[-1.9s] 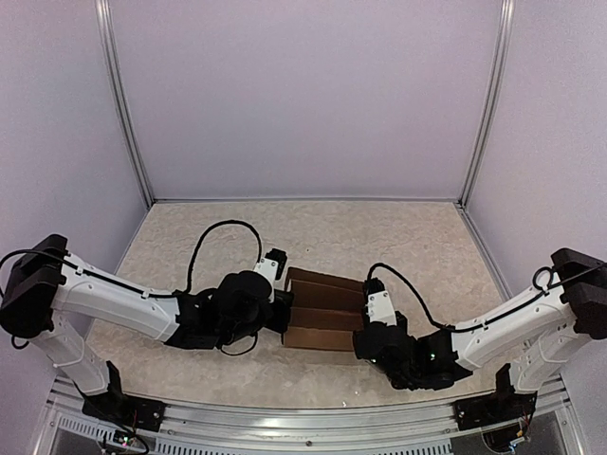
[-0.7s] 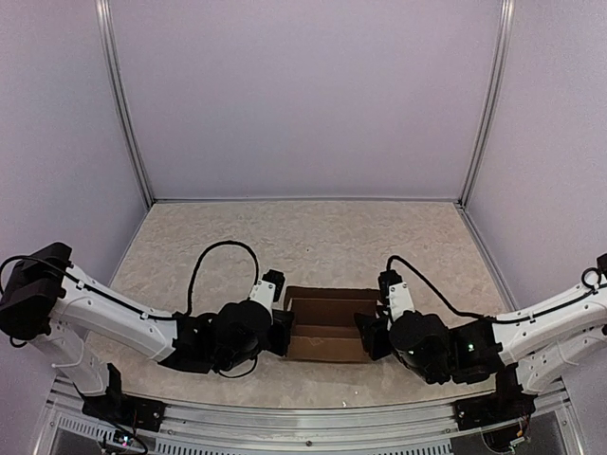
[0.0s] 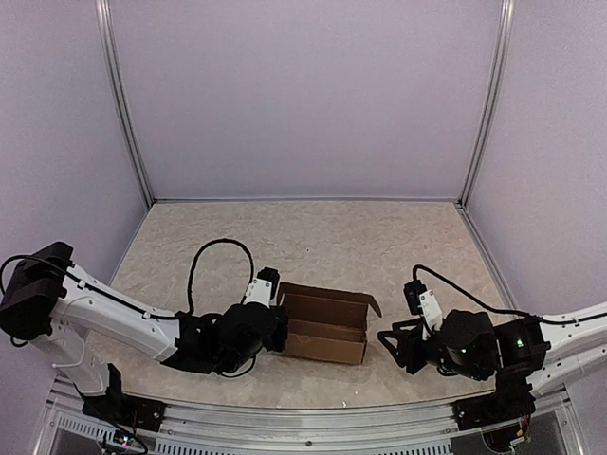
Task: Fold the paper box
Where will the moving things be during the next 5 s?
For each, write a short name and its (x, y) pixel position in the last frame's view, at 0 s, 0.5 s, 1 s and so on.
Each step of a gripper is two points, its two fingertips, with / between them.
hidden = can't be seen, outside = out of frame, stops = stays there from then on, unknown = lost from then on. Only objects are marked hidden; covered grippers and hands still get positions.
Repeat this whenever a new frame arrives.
brown cardboard box: (323, 324) (321, 321) (319, 315) (318, 308) (320, 305) (324, 304) (327, 303) (339, 303) (338, 307) (340, 317) (344, 323)
robot's left gripper: (283, 310)/(283, 310) (279, 307)/(280, 307) (276, 302)/(277, 302) (275, 301)/(276, 301) (279, 306)/(280, 306) (286, 308)/(287, 309) (286, 306)/(287, 306) (294, 298)/(295, 298) (296, 303)/(297, 304) (304, 319)/(305, 320) (299, 322)/(310, 328)
robot's right gripper: (379, 335)/(392, 328) (367, 356)/(367, 356) (353, 360)/(353, 360) (341, 334)/(341, 334) (348, 323)/(348, 323) (349, 324)/(349, 324) (349, 326)/(353, 326) (357, 320)/(369, 318) (376, 278)/(388, 274) (347, 255)/(347, 255) (338, 274)/(338, 274)

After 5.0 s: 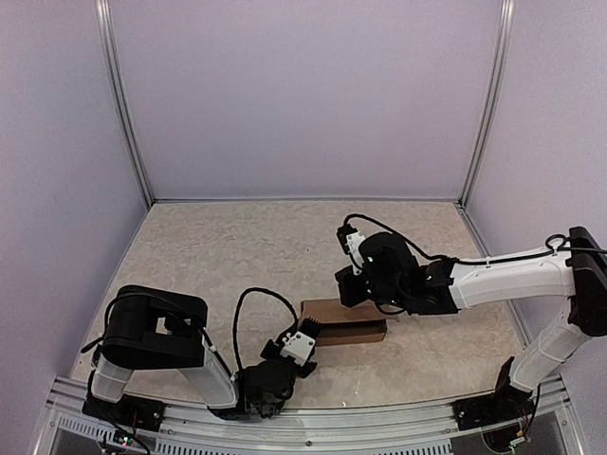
brown cardboard box: (344, 323) (348, 324) (352, 325) (354, 326) (354, 326) (354, 326) (354, 326) (351, 329) (342, 334) (338, 335) (333, 331)
robot's left gripper: (298, 322)/(311, 329) (287, 319)/(319, 337) (277, 305)/(322, 327) (289, 297)/(331, 324) (289, 280)/(326, 297) (295, 287)/(321, 296) (307, 307)/(324, 305) (301, 318)/(320, 313) (293, 326)/(313, 317) (289, 334)/(306, 319) (297, 330)/(306, 311)
robot's right gripper: (338, 275)/(338, 275) (344, 299)/(344, 299) (348, 298)/(348, 298) (349, 297)/(349, 297) (356, 288)/(358, 288) (374, 283)/(404, 276) (386, 303)/(410, 303) (386, 318)/(396, 321) (380, 317)/(380, 317) (376, 318)/(376, 318) (372, 320)/(372, 320)

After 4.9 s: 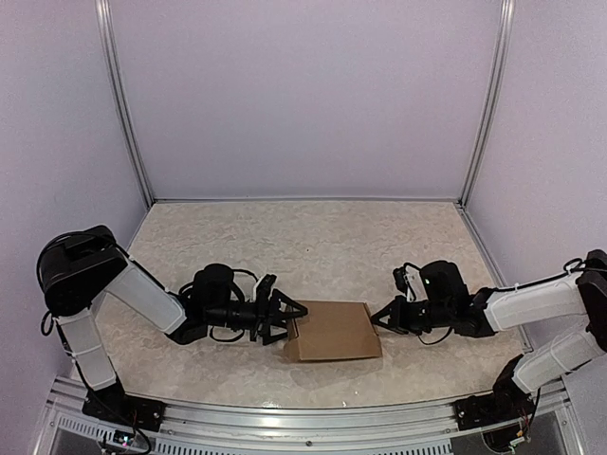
brown cardboard box: (333, 332) (331, 328) (330, 320) (318, 316) (298, 316) (279, 322) (276, 338) (273, 349) (272, 355) stops
robot's left gripper: (296, 330)/(306, 311) (297, 331)/(303, 315) (296, 327)/(301, 314) (283, 322)/(283, 306) (262, 323)/(257, 305) (240, 319)/(230, 306) (236, 331)/(228, 321) (232, 336)/(220, 328) (231, 341)/(219, 333) (232, 345)/(220, 337) (233, 349)/(216, 338)
robot's right gripper: (372, 319)/(372, 319) (371, 320)/(372, 320) (370, 313)/(380, 315) (367, 276)/(384, 261) (371, 320)/(378, 263) (358, 345)/(364, 293) (343, 337)/(344, 301) (338, 358)/(334, 329) (333, 359)/(325, 339) (328, 354)/(324, 338) (326, 352)/(323, 341)

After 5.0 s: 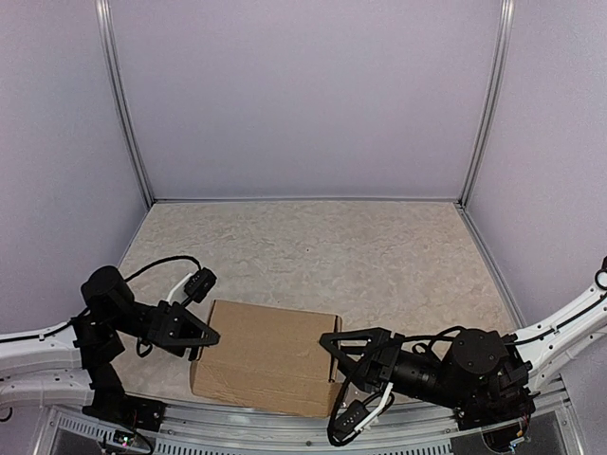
brown cardboard box: (268, 357) (275, 357) (292, 332) (304, 327) (305, 329) (304, 328) (304, 325) (304, 323) (303, 332) (302, 333) (302, 327)
robot's left gripper: (233, 349)/(216, 337) (220, 330)/(207, 321) (207, 311)/(213, 313) (216, 301)/(233, 313) (236, 297)/(257, 313) (242, 293)/(254, 300) (255, 292)/(255, 293) (257, 291)/(258, 291) (258, 306)/(259, 307) (259, 306)/(260, 306) (252, 309)/(256, 310)
robot's right gripper: (326, 352)/(323, 340) (331, 357)/(327, 339) (343, 347)/(343, 320) (347, 353)/(349, 331) (344, 354)/(346, 335) (343, 354)/(345, 334) (342, 353)/(344, 334) (340, 350)/(344, 331) (339, 358)/(344, 340) (336, 359)/(342, 342) (332, 350)/(340, 334)

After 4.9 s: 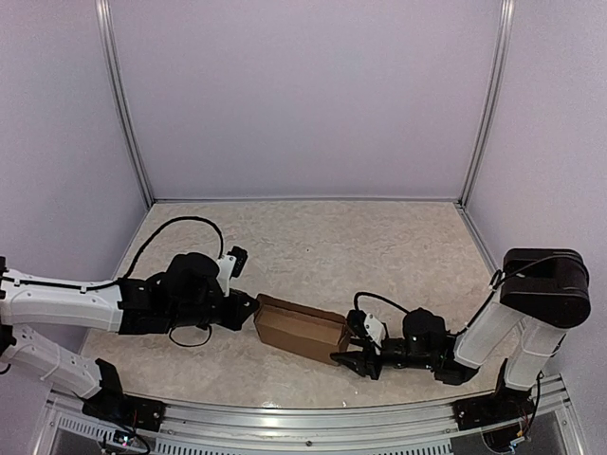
brown cardboard box: (301, 330) (306, 316) stops
robot's left gripper: (256, 304)/(258, 305) (247, 310)/(253, 312) (244, 282)/(256, 284) (257, 272)/(268, 275) (264, 281)/(268, 282) (268, 282)/(268, 283) (267, 284)/(267, 284) (265, 285)/(266, 285) (261, 286)/(261, 286) (262, 287)/(263, 287) (265, 290)/(266, 290)
robot's right gripper: (332, 354)/(340, 338) (333, 345)/(342, 330) (330, 345)/(339, 329) (329, 345)/(339, 330) (327, 345)/(337, 329) (327, 345)/(336, 329) (327, 344)/(337, 328) (327, 344)/(343, 322) (331, 332)/(349, 307) (352, 310)/(379, 283) (357, 319)/(382, 299)

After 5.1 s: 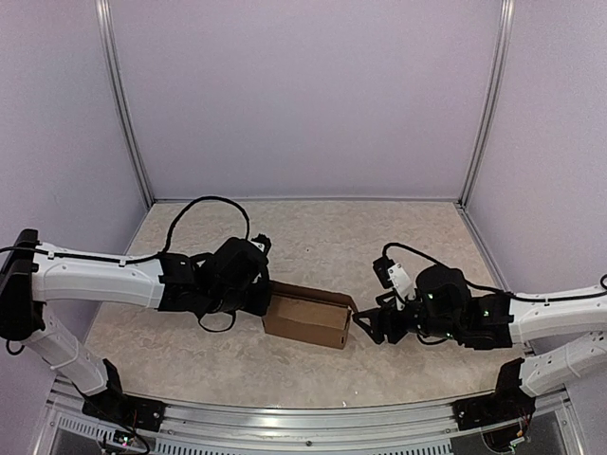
brown cardboard box: (307, 315) (307, 316) (307, 315) (307, 315) (306, 315) (305, 317) (306, 318) (306, 329) (307, 337) stops
robot's left gripper: (265, 291)/(266, 291) (265, 293)/(266, 293) (265, 294)/(266, 294) (262, 295)/(263, 295) (261, 297)/(262, 298) (261, 299)/(261, 299) (261, 300)/(262, 300) (263, 304)/(264, 305) (265, 315)/(265, 315) (262, 315)/(263, 315) (260, 312)/(261, 312)
robot's right gripper: (354, 316)/(377, 300) (353, 300)/(363, 294) (355, 301)/(355, 301) (349, 300)/(350, 300) (348, 297)/(348, 297) (346, 295)/(347, 295) (347, 294)/(347, 294) (348, 305)/(349, 305) (352, 316)/(352, 316) (357, 308)/(369, 306) (350, 336)/(356, 332)

